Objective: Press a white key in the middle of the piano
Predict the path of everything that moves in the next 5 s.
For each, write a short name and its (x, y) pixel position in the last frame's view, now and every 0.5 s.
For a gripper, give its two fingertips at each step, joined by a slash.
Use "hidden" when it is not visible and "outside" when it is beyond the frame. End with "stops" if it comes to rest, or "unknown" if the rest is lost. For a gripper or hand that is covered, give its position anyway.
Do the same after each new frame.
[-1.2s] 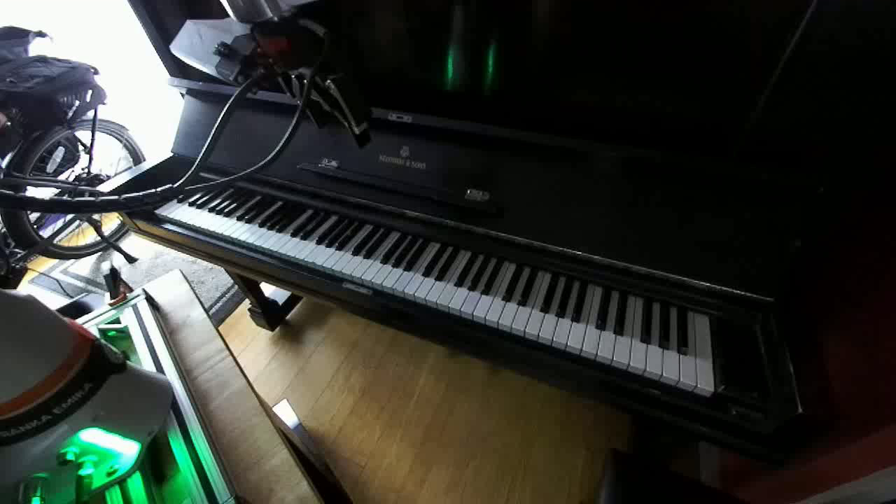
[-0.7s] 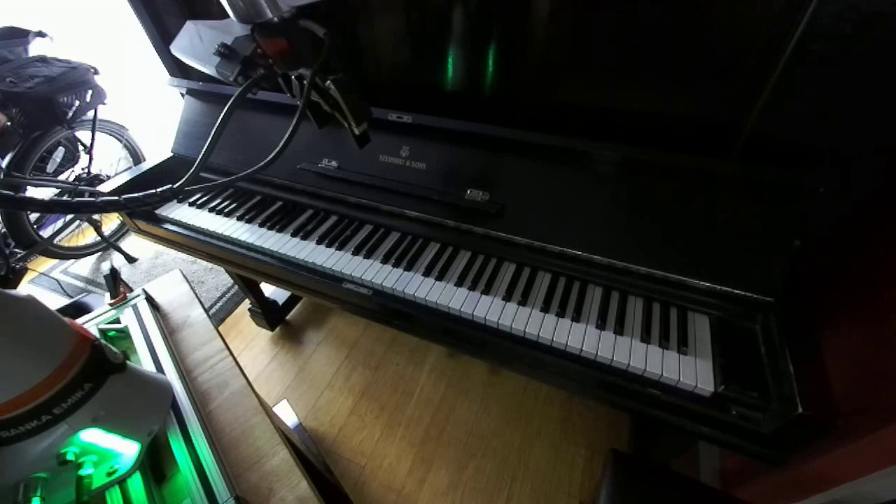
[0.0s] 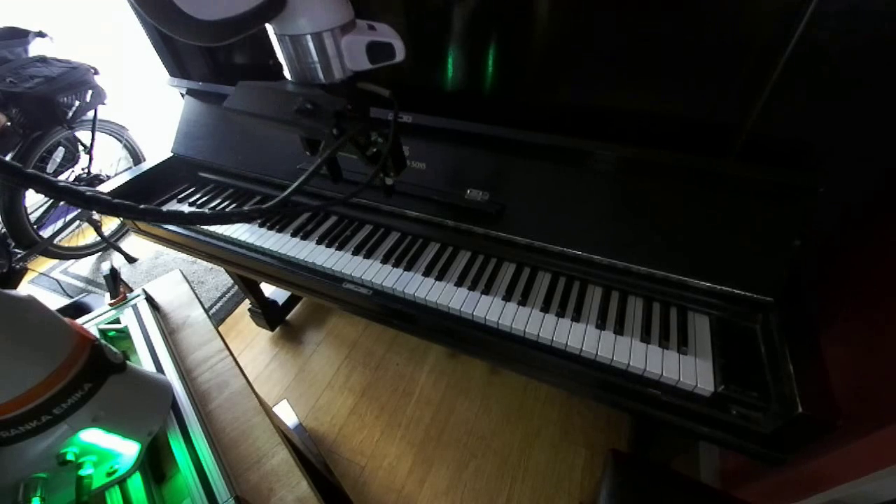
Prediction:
gripper: (389, 195)/(340, 183) (428, 253)/(373, 246) (438, 265)/(383, 257) (450, 270)/(399, 260) (453, 289)/(424, 282) (448, 298)/(448, 298) (464, 301)/(464, 300) (473, 308)/(472, 308) (480, 311)/(480, 311) stops

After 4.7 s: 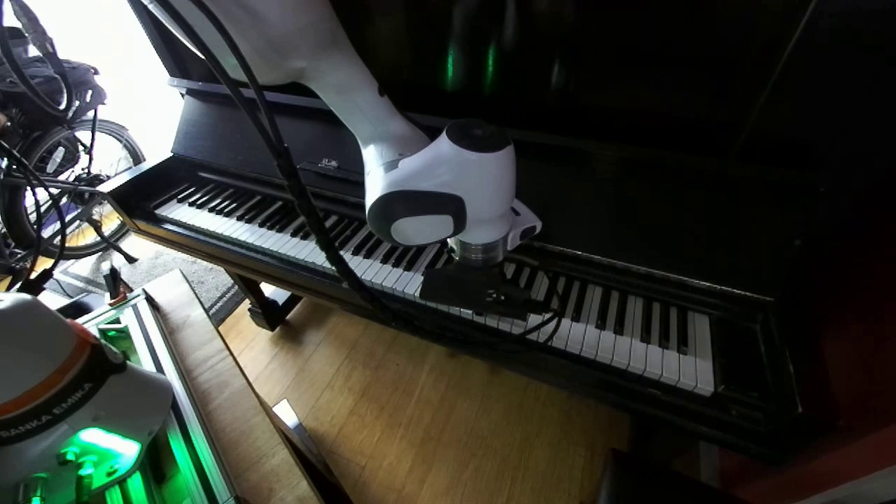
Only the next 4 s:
gripper: (480, 314)/(480, 314) (479, 316)/(478, 316) (478, 317)/(478, 317) (481, 312)/(481, 312) (496, 292)/(488, 292) (518, 275)/(480, 273) (524, 241)/(469, 239) (516, 202)/(458, 205) (513, 173)/(453, 180)

